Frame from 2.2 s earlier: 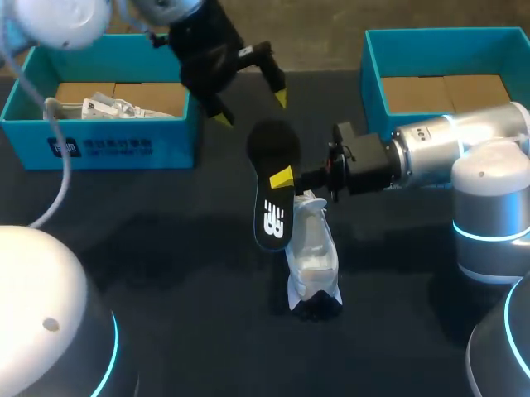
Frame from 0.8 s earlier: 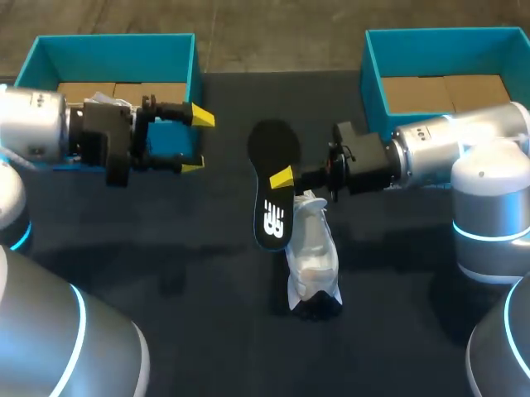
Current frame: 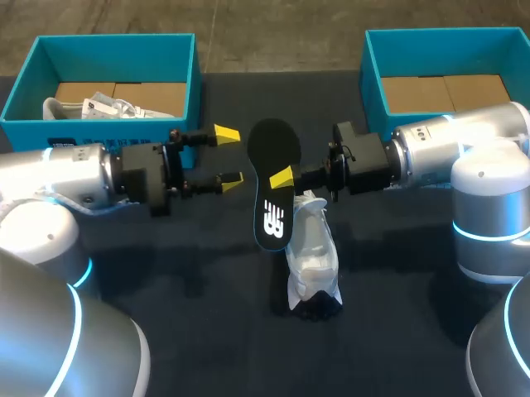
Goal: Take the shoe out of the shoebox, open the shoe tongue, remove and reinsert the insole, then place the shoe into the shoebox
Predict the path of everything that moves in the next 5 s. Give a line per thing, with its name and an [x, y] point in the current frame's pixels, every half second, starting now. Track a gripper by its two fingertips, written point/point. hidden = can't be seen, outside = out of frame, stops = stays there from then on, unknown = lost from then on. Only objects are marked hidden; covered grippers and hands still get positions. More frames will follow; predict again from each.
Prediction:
black insole with white logo: [274, 182] [274, 182] [274, 182] [274, 181] [275, 181] [268, 192] [255, 213] [252, 236] [256, 258] [254, 270] [258, 277]
robot's left gripper: [239, 138]/[242, 175] [259, 146]/[261, 174] [270, 153]/[271, 168] [272, 155]/[272, 165] [275, 160]/[275, 162] [271, 167]/[270, 169] [255, 187]/[254, 190] [255, 216]/[254, 219] [258, 231]/[257, 234] [257, 245]/[257, 249] [264, 256]/[263, 259]
robot's right gripper: [271, 186]/[271, 187] [271, 186]/[271, 187] [271, 186]/[271, 187] [271, 186]/[271, 187] [271, 186]/[271, 187] [278, 178]/[284, 198] [313, 182]/[323, 198] [333, 193]/[347, 203] [343, 208]/[355, 203] [363, 235]/[375, 207] [367, 253]/[374, 212]

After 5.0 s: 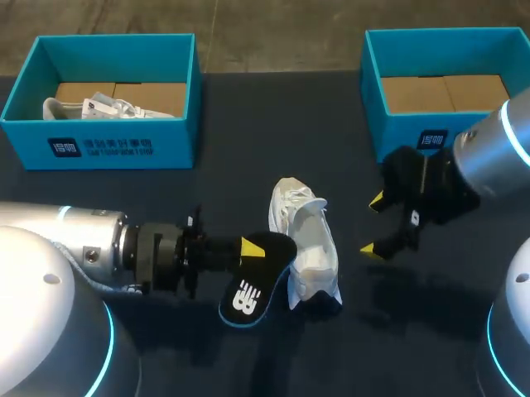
black insole with white logo: [258, 277] [266, 285] [280, 285] [294, 285] [297, 281] [297, 281] [298, 278] [295, 276] [294, 271] stops
robot's left gripper: [264, 256]/[263, 259] [273, 263]/[273, 266] [284, 271]/[284, 275] [300, 269]/[300, 272] [300, 265]/[300, 269] [301, 266]/[301, 269] [302, 266]/[303, 269] [295, 263]/[295, 266] [293, 258]/[293, 261] [295, 255]/[296, 258] [297, 255]/[297, 259]
robot's right gripper: [367, 253]/[374, 212] [371, 269]/[375, 226] [373, 281]/[373, 238] [366, 286]/[364, 244] [364, 287]/[361, 246] [359, 284]/[355, 244] stops

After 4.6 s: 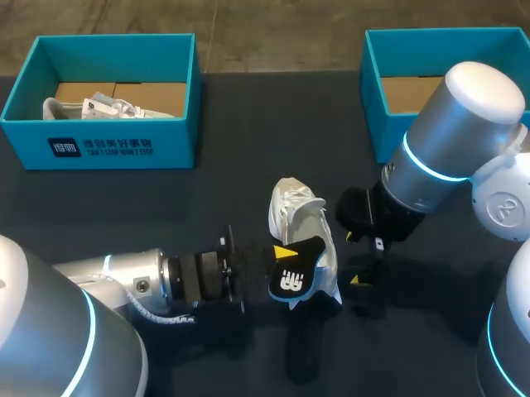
black insole with white logo: [299, 267] [296, 270] [302, 273] [304, 275] [306, 274] [311, 273] [312, 269] [312, 268] [311, 266] [311, 262] [310, 258]
robot's left gripper: [297, 255]/[298, 259] [298, 256]/[299, 260] [306, 261]/[307, 264] [308, 263]/[308, 266] [309, 264]/[310, 268] [313, 263]/[314, 266] [313, 260]/[313, 263] [312, 258]/[312, 261] [311, 258]/[311, 261] [308, 255]/[309, 258] [307, 251]/[308, 254]

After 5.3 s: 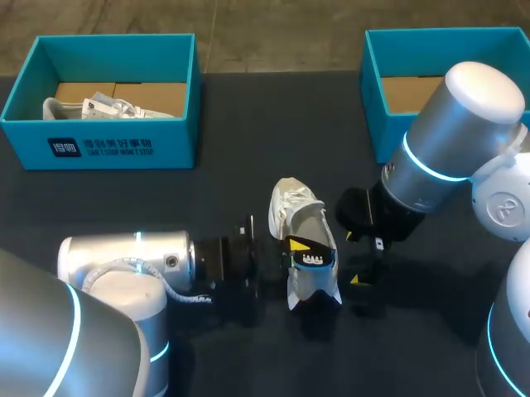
black insole with white logo: [311, 256] [313, 260] [315, 264] [317, 263] [318, 259] [320, 256] [316, 251] [312, 246] stops
robot's left gripper: [308, 251]/[309, 254] [308, 248]/[309, 256] [311, 245]/[312, 261] [314, 242]/[315, 259] [323, 240]/[324, 257] [330, 247]/[330, 251] [326, 249]/[326, 252] [322, 245]/[322, 248] [325, 246]/[325, 251] [325, 245]/[325, 255] [326, 251]/[326, 255]

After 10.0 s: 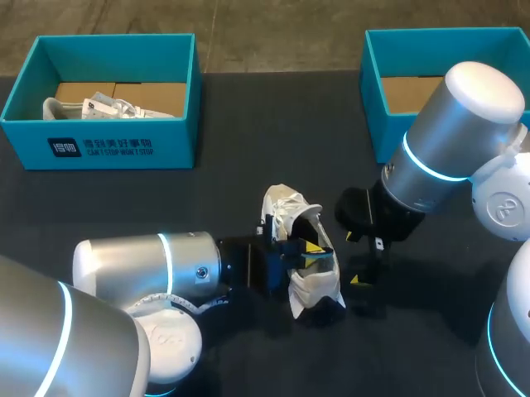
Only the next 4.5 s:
robot's left gripper: [319, 250]/[319, 253] [322, 250]/[322, 258] [321, 257]/[321, 260] [316, 251]/[316, 254] [323, 248]/[322, 261] [318, 258]/[318, 261] [323, 257]/[322, 260] [322, 252]/[320, 267] [309, 253]/[307, 268] [294, 252]/[290, 266]

